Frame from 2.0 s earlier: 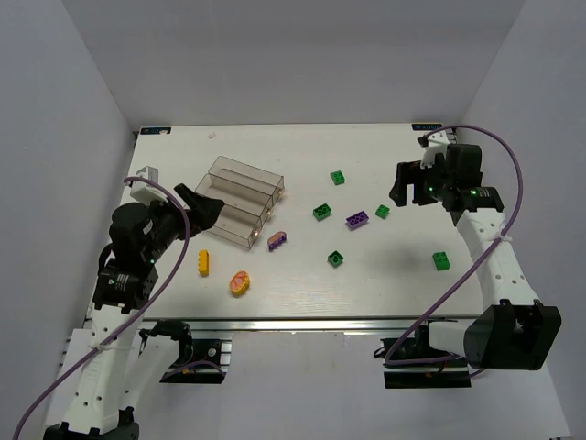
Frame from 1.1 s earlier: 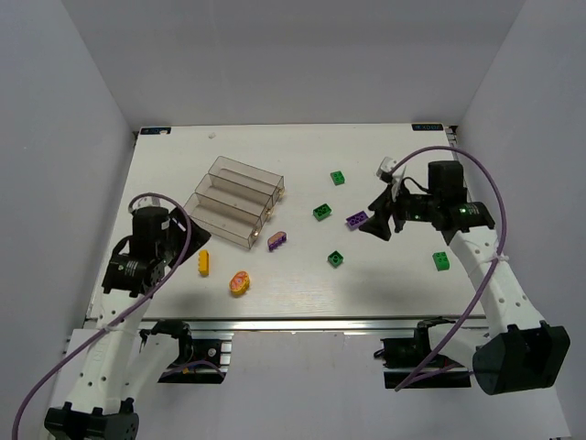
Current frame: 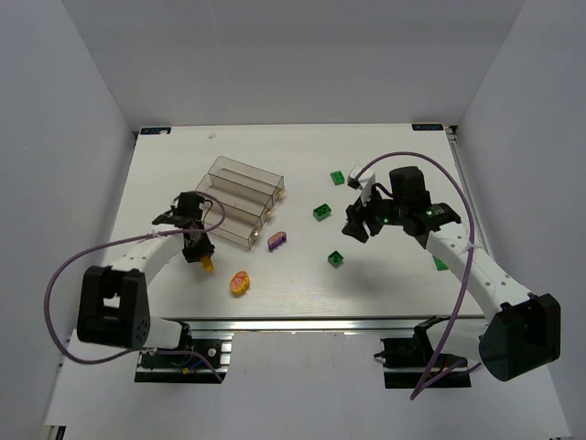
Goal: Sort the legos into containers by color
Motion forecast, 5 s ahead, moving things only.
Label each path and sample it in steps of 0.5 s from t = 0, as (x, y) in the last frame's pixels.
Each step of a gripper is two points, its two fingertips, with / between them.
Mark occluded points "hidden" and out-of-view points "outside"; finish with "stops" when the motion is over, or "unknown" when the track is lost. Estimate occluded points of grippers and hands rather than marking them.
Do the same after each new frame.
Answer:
long yellow brick: (206, 261) (214, 240) (224, 228) (228, 223) stops
rounded yellow-orange brick: (240, 283) (240, 283) (240, 283) (240, 283) (239, 284) (239, 285) (242, 288) (241, 223) (238, 216) (244, 230) (244, 230)
robot's left gripper: (200, 258)/(207, 255) (210, 209)/(216, 204) (211, 215)/(224, 202) (208, 203)/(210, 200) (173, 251)/(191, 232) (168, 268)/(187, 248) (167, 269)/(185, 250) (179, 263)/(196, 247) (186, 257)/(204, 242) (202, 248)/(218, 235) (236, 234)/(241, 232)
robot's right gripper: (342, 230)/(353, 215) (340, 234)/(340, 234) (330, 245)/(334, 233) (312, 275)/(303, 244) (254, 281)/(239, 256) (249, 294)/(235, 272) (250, 291)/(242, 278) (245, 232)/(247, 216) (241, 219)/(245, 206) (237, 222)/(243, 203) (306, 199)/(313, 188)

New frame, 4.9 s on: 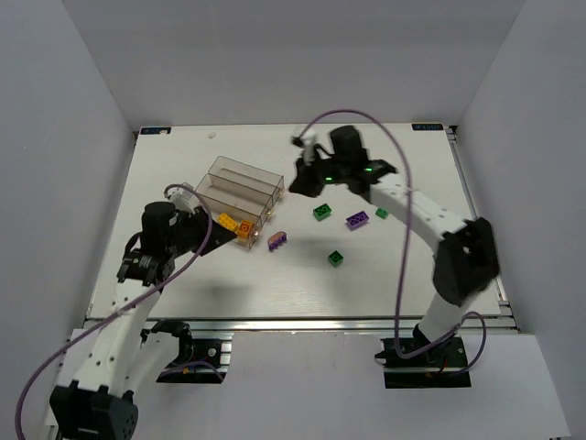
curved purple brick: (277, 241) (277, 241) (277, 241) (277, 238) (283, 221) (268, 200) (247, 193) (246, 201) (245, 206) stops
robot's left gripper: (233, 235)/(235, 234) (258, 223)/(273, 223) (274, 223)/(290, 230) (273, 233)/(286, 241) (281, 232)/(287, 236) (264, 178)/(271, 178) (240, 187)/(247, 186) (231, 189)/(247, 184) (234, 195)/(255, 190) (225, 221)/(245, 214) (222, 229)/(243, 220)
robot's right gripper: (287, 190)/(288, 189) (333, 252)/(336, 237) (342, 250)/(346, 236) (345, 253)/(349, 238) (346, 252)/(350, 238) (347, 249)/(351, 238) (347, 247)/(352, 236) (348, 247)/(356, 232) (357, 234)/(357, 207) (358, 225)/(349, 202) (360, 228)/(352, 208)

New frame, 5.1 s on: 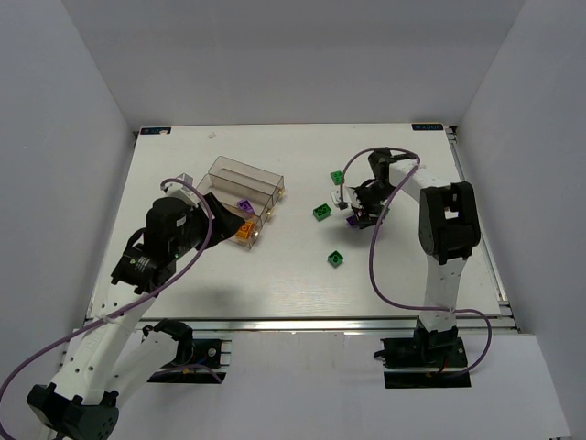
rectangular purple brick: (357, 220) (353, 223) (255, 187) (252, 197) (252, 208) hidden hidden hidden hidden hidden (252, 212)
green brick: (321, 212) (321, 212) (321, 212) (321, 212) (321, 212) (321, 212) (321, 212) (321, 212) hidden hidden (260, 163)
robot's left gripper: (222, 229)/(243, 220) (221, 231)/(241, 222) (219, 231)/(237, 221) (215, 233)/(233, 223) (228, 230)/(241, 222) (270, 223)/(284, 219) (301, 211)/(319, 216) (313, 201)/(332, 212) (317, 208)/(328, 214) (316, 184)/(325, 187) (257, 160)/(267, 158)
robot's right gripper: (360, 228)/(353, 209) (354, 229)/(350, 220) (258, 197)/(259, 187) (244, 198)/(249, 188) (248, 194)/(249, 193) (329, 193)/(343, 180) (353, 239)/(363, 222) (363, 242)/(374, 224) (366, 240)/(376, 223) (375, 235)/(377, 234) (377, 236)/(378, 235)

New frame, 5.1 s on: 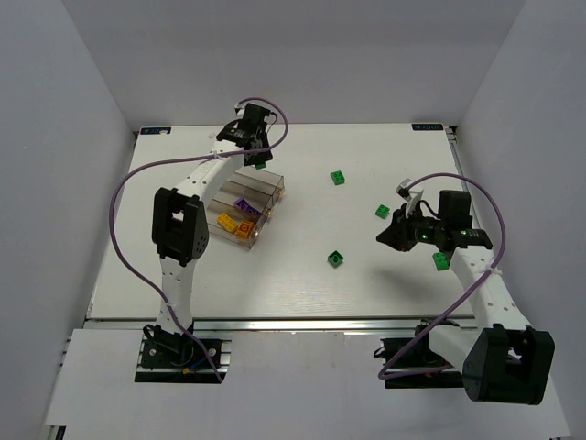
green brick: (260, 163) (253, 175) (246, 187) (246, 187) (246, 187) (246, 187) (246, 187) (246, 187) (246, 187) (246, 187) hidden
small green brick: (383, 212) (383, 212) (383, 212) hidden (383, 212) hidden (347, 201) (285, 184) (272, 187) (260, 191) hidden
robot's left gripper: (255, 161)/(265, 159) (246, 169)/(261, 165) (256, 170)/(258, 169) (260, 189)/(278, 186) (246, 224)/(263, 219) (244, 226)/(261, 220) (243, 232)/(259, 226) (237, 236)/(253, 229) (236, 241)/(253, 233) (240, 244)/(256, 235) (251, 230)/(260, 224)
robot's right gripper: (377, 237)/(379, 235) (375, 239)/(382, 234) (381, 225)/(387, 221) (376, 217)/(394, 207) (378, 211)/(391, 198) (379, 216)/(384, 209) (348, 205)/(350, 197) (269, 174)/(273, 167) (255, 181)/(260, 174) (253, 182)/(262, 169) (273, 155)/(273, 154)

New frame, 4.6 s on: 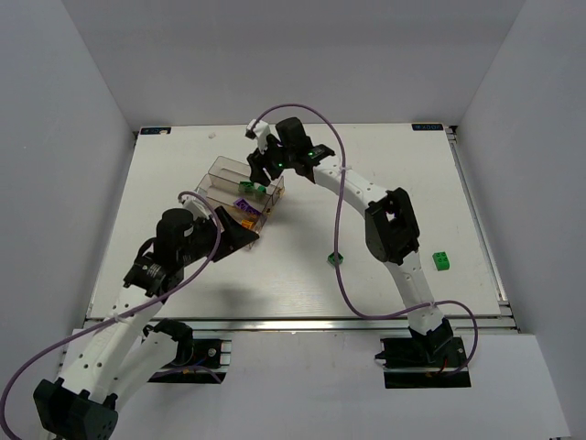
square green brick: (335, 259) (335, 259) (335, 259) (335, 259) (335, 259) (335, 259) (335, 259) (333, 258) hidden hidden (262, 180)
robot's left gripper: (242, 243)/(257, 234) (255, 226)/(261, 222) (281, 227)/(285, 226) (290, 242)/(306, 244) (305, 240)/(323, 245) (328, 250)/(347, 259) (328, 251)/(347, 262) (332, 253)/(341, 258) (312, 204)/(322, 206) (267, 162)/(277, 162) (250, 169)/(268, 167)
robot's right gripper: (251, 179)/(261, 166) (289, 153)/(289, 153) (340, 209)/(347, 202) (364, 248)/(374, 234) (384, 248)/(391, 244) (391, 241)/(405, 238) (391, 240)/(406, 238) (394, 238)/(408, 235) (403, 234)/(403, 234) (403, 234)/(403, 234) (398, 234)/(408, 232)

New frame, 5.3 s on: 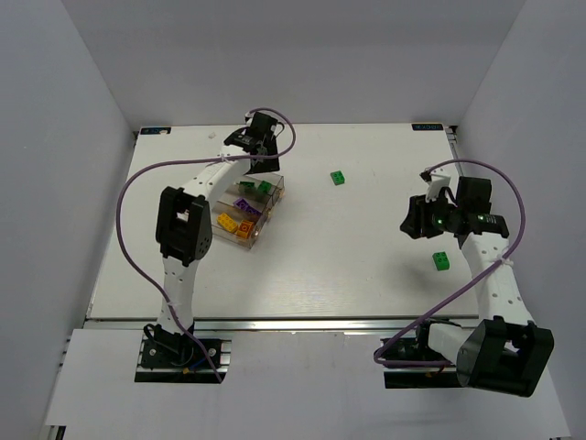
bright green brick: (441, 261) (441, 261) (441, 261) (441, 261) (441, 260) (355, 206) (283, 174) (261, 175) (248, 179) stops
robot's left gripper: (251, 171)/(269, 169) (257, 181)/(277, 179) (260, 206)/(278, 205) (262, 205)/(280, 203) (257, 204)/(275, 202) (251, 203)/(269, 200) (246, 206)/(264, 201) (243, 207)/(261, 200) (243, 208)/(260, 202) (244, 214)/(261, 208) (244, 215)/(262, 208)
robot's right gripper: (401, 227)/(414, 223) (419, 245)/(442, 242) (433, 256)/(456, 251) (433, 260)/(451, 256) (434, 256)/(444, 254) (354, 196)/(359, 190) (271, 167)/(276, 161) (252, 170)/(257, 163) (261, 167)/(268, 160) (328, 154)/(346, 147) (329, 178)/(345, 170)

